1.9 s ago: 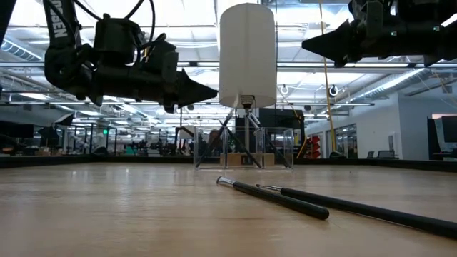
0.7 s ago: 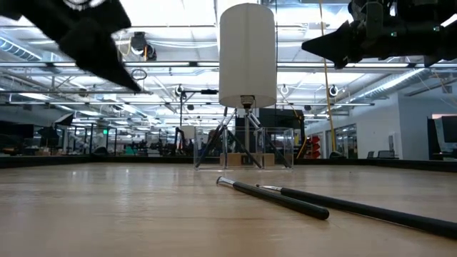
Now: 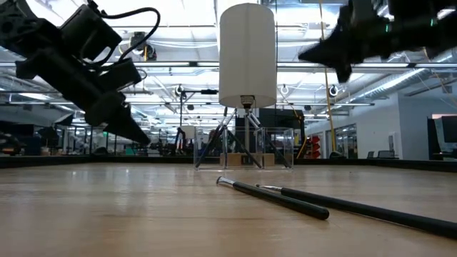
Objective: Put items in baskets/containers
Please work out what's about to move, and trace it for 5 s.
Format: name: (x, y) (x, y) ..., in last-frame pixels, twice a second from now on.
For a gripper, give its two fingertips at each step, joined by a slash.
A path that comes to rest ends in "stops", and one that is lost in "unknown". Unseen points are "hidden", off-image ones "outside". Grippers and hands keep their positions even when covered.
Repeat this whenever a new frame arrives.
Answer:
long black makeup brush: (361, 208) (361, 208) (361, 208) (361, 208) (363, 209) (367, 208) (370, 203) (367, 194) (366, 191) (270, 102) (247, 3)
robot's left gripper: (152, 142)/(152, 142) (146, 148)/(146, 148) (137, 154)/(137, 155) (138, 153)/(138, 153) (133, 159)/(133, 160) stops
robot's right gripper: (301, 60)/(301, 60) (276, 33)/(276, 33) (266, 84)/(266, 84) (241, 134)/(250, 138) (280, 190)/(297, 192) (285, 209)/(300, 210) (335, 228)/(338, 225) outside (298, 196)/(298, 196) (236, 96)/(236, 97) outside

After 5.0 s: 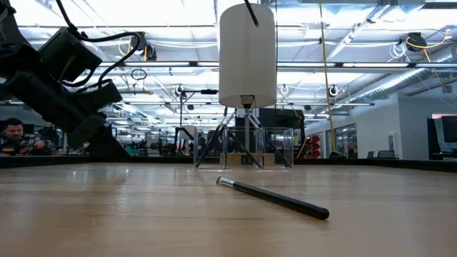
long black makeup brush: (247, 3) (259, 62) (266, 107) (264, 128) (264, 136) stops
robot's left gripper: (132, 159)/(132, 160) (134, 155)/(134, 156) (138, 150)/(138, 151) (138, 150)/(138, 151) (137, 150)/(138, 151) (135, 153)/(135, 154) (133, 156)/(133, 156) stops
robot's right gripper: outside (267, 71)/(267, 71) (261, 98)/(261, 98) (260, 115)/(260, 115) (259, 123)/(259, 123) (257, 85)/(262, 90) outside (181, 34)/(195, 48) (223, 174)/(238, 176) (228, 181)/(243, 182) (263, 242)/(274, 233)

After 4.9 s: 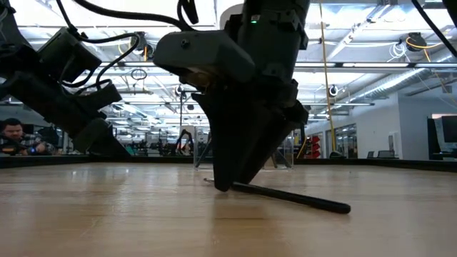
black makeup brush with silver ferrule: (277, 194) (286, 190) (262, 149) (216, 83) (180, 24) (191, 69) (221, 76) (235, 99) (237, 127) (238, 135) (237, 140)
robot's left gripper: (131, 157)/(132, 158) (131, 158)/(131, 159) (130, 158)/(131, 159) (130, 159)/(131, 159) (130, 159)/(130, 160) (129, 159)/(130, 160) (133, 156)/(133, 156) (137, 151)/(137, 152) stops
robot's right gripper: (245, 241)/(259, 234) (294, 237)/(295, 234) (268, 225)/(269, 225) (184, 73)/(184, 73) outside (185, 55)/(185, 55) (234, 58)/(234, 58) (231, 90)/(231, 90) (231, 119)/(231, 119) (231, 123)/(231, 123) (230, 114)/(233, 115)

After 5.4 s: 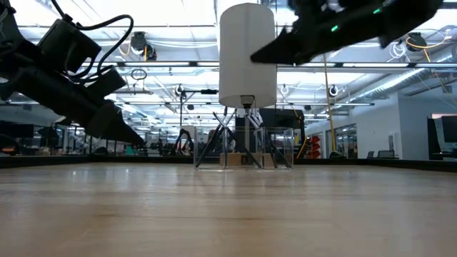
robot's left gripper: (144, 141)/(144, 142) (156, 65)/(156, 66) (127, 41)/(127, 41) (118, 64)/(117, 64) (117, 67)/(117, 67) (116, 64)/(116, 64) (115, 64)/(115, 64) (116, 59)/(115, 59) stops
robot's right gripper: (250, 63)/(252, 64) (318, 27)/(318, 28) (350, 29)/(350, 29) (351, 47)/(351, 47) (347, 59)/(347, 59) (356, 49)/(356, 49) (357, 54)/(357, 54) stops

